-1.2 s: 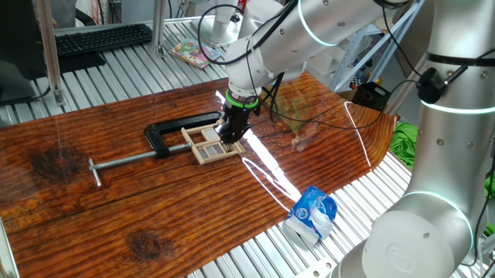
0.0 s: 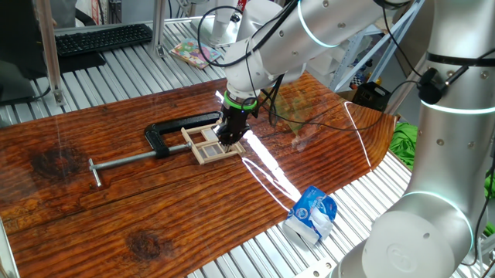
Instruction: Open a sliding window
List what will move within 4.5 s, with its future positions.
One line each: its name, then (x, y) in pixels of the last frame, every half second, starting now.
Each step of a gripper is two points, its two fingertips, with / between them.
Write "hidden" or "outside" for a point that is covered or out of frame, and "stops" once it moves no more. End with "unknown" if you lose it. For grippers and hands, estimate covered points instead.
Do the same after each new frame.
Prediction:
gripper: (225, 151)/(225, 151) (224, 152)/(224, 152) (222, 152)/(222, 152) (221, 153)/(221, 153) (220, 153)/(220, 153) (220, 153)/(220, 153) (220, 153)/(220, 153) (222, 150)/(222, 150) (228, 144)/(228, 144) (229, 135)/(229, 135)

